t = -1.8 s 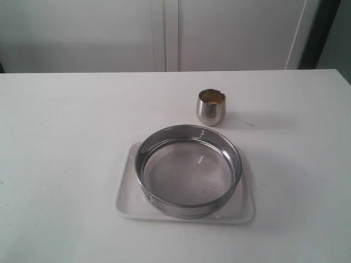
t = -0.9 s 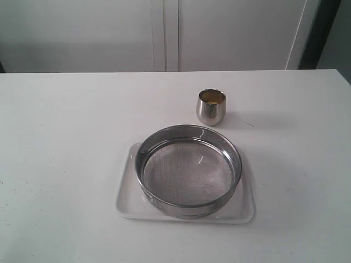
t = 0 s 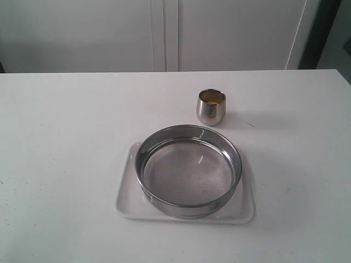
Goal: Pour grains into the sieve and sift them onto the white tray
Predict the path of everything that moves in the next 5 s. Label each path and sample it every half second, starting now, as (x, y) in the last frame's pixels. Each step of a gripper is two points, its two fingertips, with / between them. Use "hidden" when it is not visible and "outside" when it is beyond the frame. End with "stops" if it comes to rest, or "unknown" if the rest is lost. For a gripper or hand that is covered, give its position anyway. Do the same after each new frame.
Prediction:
robot's right gripper: outside (297, 20)/(297, 20) (249, 38)/(249, 38) (221, 57)/(221, 56) (215, 63)/(215, 63) (212, 66)/(212, 66) (199, 88)/(228, 69) (199, 99)/(227, 84) (196, 105)/(222, 90) (194, 110)/(220, 95) (195, 110)/(219, 97)

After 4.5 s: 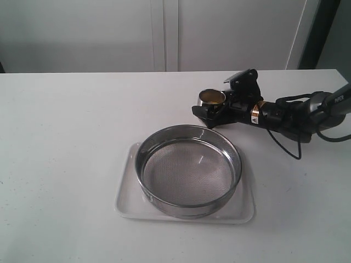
small steel cup: (211, 107) (210, 107) (210, 107) (209, 105) (212, 94) (215, 82) (222, 72) (230, 77) (231, 94) (215, 110) (214, 122)
yellow grains: (211, 107) (210, 107) (210, 107) (209, 105) (212, 94) (215, 82) (222, 71) (230, 77) (231, 93) (214, 109) (211, 121)
robot's right gripper: (194, 110)/(220, 95) (195, 110)/(219, 97) (192, 109)/(211, 98) (192, 109)/(212, 97) (196, 99)/(217, 86) (195, 80)/(216, 66) (200, 73)/(224, 58) (208, 72)/(235, 55) (205, 97)/(230, 74) (184, 123)/(206, 91) (194, 127)/(213, 92)

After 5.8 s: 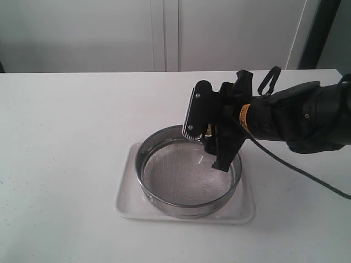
small steel cup: (218, 128) (218, 128) (217, 132) (213, 131) (212, 131) (209, 134) (208, 134) (210, 131) (213, 126) (214, 121) (215, 118)
yellow grains: (215, 130) hidden hidden hidden hidden hidden hidden (202, 176) (201, 175) (198, 174) (194, 174)
robot's right gripper: (204, 140)/(213, 103) (204, 141)/(208, 103) (208, 145)/(207, 108) (206, 145)/(200, 107) (206, 146)/(197, 109) (211, 148)/(197, 114) (211, 153)/(192, 121) (211, 150)/(190, 120) (216, 147)/(193, 117) (210, 132)/(187, 104) (219, 137)/(192, 114)

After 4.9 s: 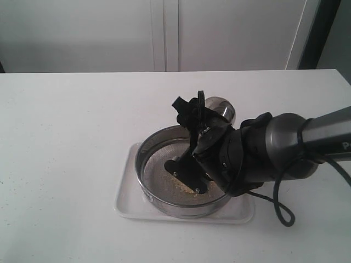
small steel cup: (215, 118) (212, 119) (205, 118) (201, 115) (197, 112) (192, 111) (193, 112) (200, 107) (219, 96) (243, 89) (267, 94)
robot's right gripper: (219, 135)/(192, 112) (216, 137)/(186, 116) (212, 134)/(179, 117) (215, 127)/(180, 115) (210, 122)/(173, 114) (203, 123)/(167, 113) (201, 130)/(170, 110) (184, 124)/(178, 85) (188, 108)/(213, 82) (219, 79)/(251, 73) (242, 91)/(271, 88)

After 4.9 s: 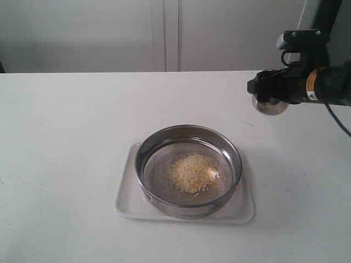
small steel cup: (270, 93) (256, 97) (253, 106) (251, 112) (250, 115) (247, 116) stops
robot's right gripper: (248, 86)/(279, 84) (239, 90)/(267, 89) (237, 100)/(264, 98) (234, 107)/(261, 103) (233, 112)/(259, 109) (226, 109)/(260, 104) (228, 79)/(264, 77) (293, 87)/(294, 87) (347, 124)/(347, 123) (328, 133)/(328, 133) (331, 117)/(331, 117)

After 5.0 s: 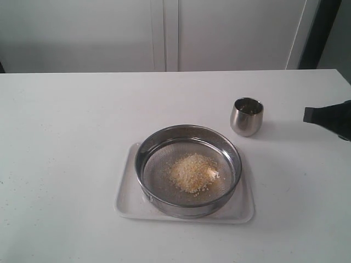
robot's left gripper: outside outside outside outside outside outside (30, 136)/(33, 136) (84, 146)/(86, 146) (110, 146)/(129, 147) (127, 144)/(150, 145) (133, 152)/(156, 153)
robot's right gripper: (331, 117)/(331, 117) (318, 119)/(318, 119) (317, 122)/(317, 122) (317, 121)/(317, 121) (320, 117)/(320, 117) (338, 105)/(338, 105) stops

